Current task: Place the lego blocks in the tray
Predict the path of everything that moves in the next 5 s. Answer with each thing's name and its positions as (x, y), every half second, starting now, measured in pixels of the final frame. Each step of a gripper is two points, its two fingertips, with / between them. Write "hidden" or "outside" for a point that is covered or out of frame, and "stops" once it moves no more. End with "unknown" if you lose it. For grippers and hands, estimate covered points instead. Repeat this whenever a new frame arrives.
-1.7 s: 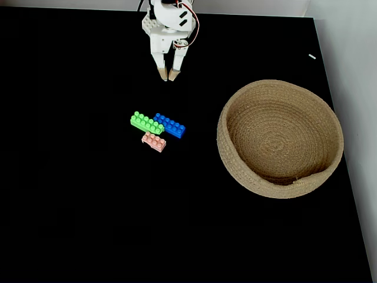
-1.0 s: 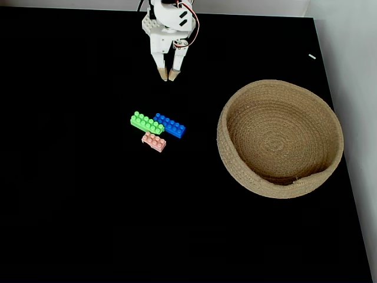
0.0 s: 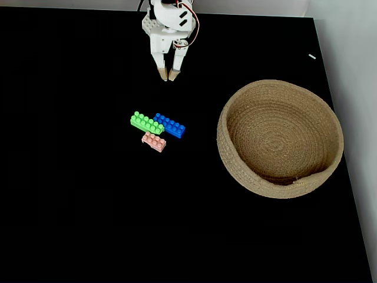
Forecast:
white robot gripper: (166, 80)/(171, 80) (166, 80)/(171, 80) (166, 80)/(170, 80) (166, 80)/(170, 80) (166, 81)/(170, 81) (166, 82)/(170, 82) (166, 83)/(170, 83) (169, 75)/(188, 83) (168, 75)/(188, 92) (163, 80)/(194, 88) (166, 98)/(196, 95)

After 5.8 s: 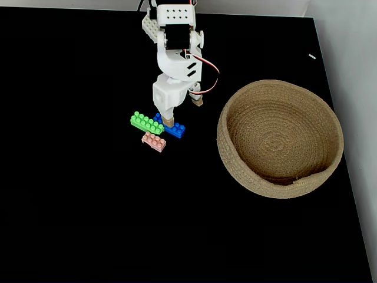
blue lego block: (169, 126) (169, 126) (169, 126) (169, 126) (169, 126) (169, 126) (169, 126) (169, 127) (169, 129) (173, 129) (181, 126)
white robot gripper: (170, 127)/(200, 106) (165, 136)/(195, 114) (168, 139)/(199, 117) (169, 140)/(199, 119) (169, 140)/(197, 121) (169, 139)/(194, 124) (169, 139)/(191, 127) (168, 139)/(187, 130) (167, 140)/(182, 134) (170, 139)/(185, 134) (177, 137)/(192, 133)

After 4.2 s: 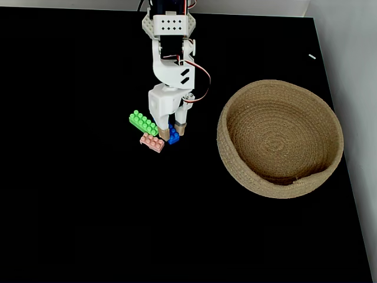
blue lego block: (168, 130) (176, 128) (184, 125) (213, 115) (257, 100) (257, 141) stops
white robot gripper: (166, 140)/(180, 135) (173, 138)/(188, 134) (179, 136)/(195, 132) (211, 125)/(227, 120) (259, 108)/(274, 100) (242, 116)/(274, 96) (160, 101)/(201, 88) (138, 107)/(175, 93) (121, 114)/(153, 100) (121, 123)/(150, 110) (124, 128)/(151, 116)

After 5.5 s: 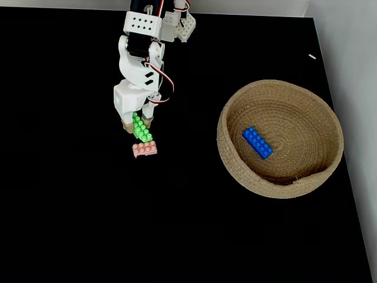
green lego block: (140, 127) (147, 127) (204, 124) (249, 134) (240, 153) stops
pink lego block: (144, 149) (141, 152) (141, 152) (141, 152) (141, 152) (141, 152) (141, 152) (141, 152) (141, 152) (135, 147) (155, 131)
white robot gripper: (130, 133)/(146, 128) (138, 131)/(155, 128) (194, 129)/(212, 125) (233, 130)/(263, 122) (176, 129)/(217, 129) (116, 126)/(144, 145) (118, 131)/(141, 155) (125, 134)/(147, 157) (128, 138)/(147, 159) (130, 141)/(142, 156) (151, 128)/(165, 139)

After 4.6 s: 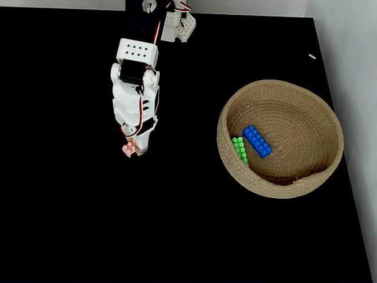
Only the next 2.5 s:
pink lego block: (133, 146) (161, 127) (242, 112) (253, 125) (248, 137) (248, 137)
white robot gripper: (130, 141)/(140, 155) (156, 124)/(171, 134) (233, 113)/(255, 111) (207, 101)/(220, 99) (171, 92)/(176, 91) (163, 87)/(168, 86)

